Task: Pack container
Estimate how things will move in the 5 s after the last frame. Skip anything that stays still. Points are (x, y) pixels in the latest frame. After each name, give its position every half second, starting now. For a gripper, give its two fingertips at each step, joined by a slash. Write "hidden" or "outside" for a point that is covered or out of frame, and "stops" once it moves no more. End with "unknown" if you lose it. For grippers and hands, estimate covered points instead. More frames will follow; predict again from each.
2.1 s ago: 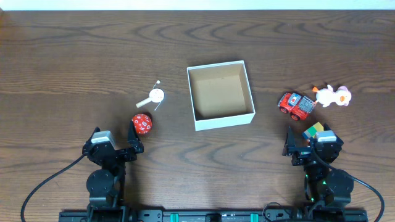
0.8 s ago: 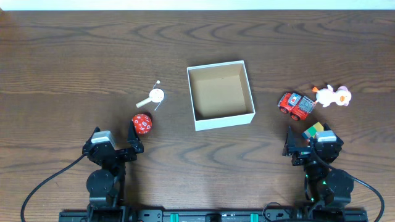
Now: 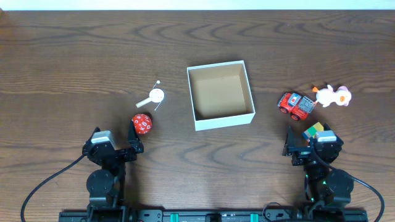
red toy fire truck: (296, 106) (296, 106) (296, 106) (296, 106) (296, 106) (296, 106) (296, 106) (295, 108) (295, 109) (294, 109) (280, 97)
robot's right gripper: (289, 127)/(323, 125) (289, 127)/(321, 127) (307, 110)/(346, 110) (303, 89)/(339, 86) (301, 96)/(332, 81) (293, 105)/(319, 90) (289, 112)/(311, 98) (291, 110)/(305, 103) (285, 115)/(306, 107) (291, 113)/(301, 109) (290, 98)/(300, 95)

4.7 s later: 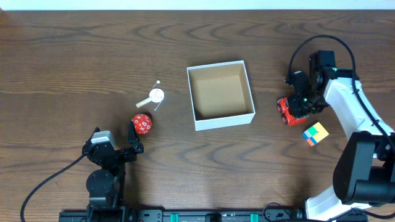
red toy fire truck: (294, 110) (270, 89) (248, 72) (229, 72) (223, 81) (230, 84) (228, 96) (225, 110) (224, 116) (222, 118) (227, 108)
white open cardboard box: (220, 95) (220, 95) (220, 95) (220, 95) (220, 95) (220, 95) (220, 95) (221, 96) (223, 101) stops
robot's right gripper: (291, 112)/(300, 109) (281, 91)/(292, 88) (237, 74)/(247, 68) (222, 79)/(229, 68) (223, 83)/(227, 72) (231, 83)/(234, 73) (234, 98)/(237, 88) (227, 114)/(230, 104) (228, 119)/(231, 109) (224, 124)/(227, 114) (229, 108)/(232, 99)

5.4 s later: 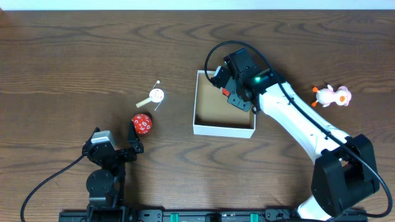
robot's right gripper: (239, 97)/(244, 88) (236, 97)/(240, 87) (240, 93)/(243, 83) (240, 98)/(244, 88) (240, 104)/(248, 81) (245, 94)/(265, 71) (298, 105)/(335, 109) (305, 112)/(336, 128) (316, 121)/(342, 141) (308, 122)/(331, 142) (307, 123)/(328, 144)

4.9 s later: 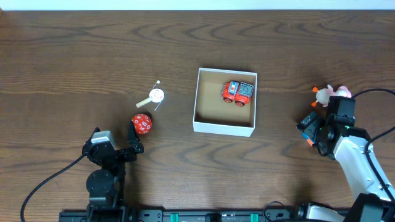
robot's right gripper: (306, 125)/(327, 145) (307, 122)/(327, 143) (307, 123)/(325, 143) (307, 127)/(321, 143) (309, 127)/(321, 139) (314, 119)/(326, 128) (313, 120)/(326, 129) (307, 123)/(325, 137) (308, 123)/(324, 136) (307, 126)/(321, 137) (308, 129)/(320, 138)

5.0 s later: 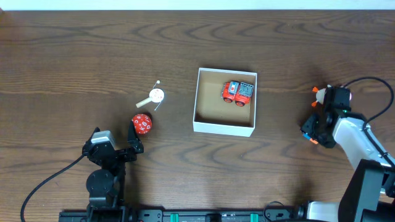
multicoloured puzzle cube: (315, 133) hidden (239, 75) hidden hidden hidden (208, 89) stops
robot's right gripper: (308, 129)/(320, 137) (292, 88)/(307, 93) (229, 80)/(244, 79) (212, 83)/(226, 81) (208, 90)/(222, 89) (202, 88)/(224, 87) (206, 80)/(229, 79) (278, 70)/(310, 80) (335, 76)/(365, 99) (346, 74)/(367, 105) (333, 81)/(347, 108)

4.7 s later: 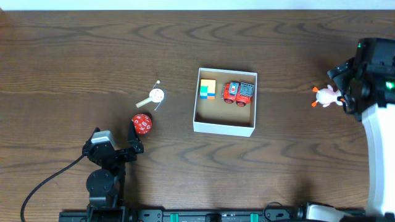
white and pink toy duck: (333, 96) (333, 96) (333, 96) (333, 96) (332, 99) (330, 86) (290, 65) (263, 84) (241, 108) (234, 118) (235, 119)
robot's right gripper: (343, 75)/(360, 105) (329, 83)/(343, 109) (328, 81)/(340, 107) (326, 82)/(336, 107) (327, 97)/(328, 100) (330, 88)/(331, 88) (282, 62)/(284, 62) (242, 94)/(242, 94) (233, 114)/(233, 114) (235, 121)/(235, 121) (237, 120)/(237, 118)

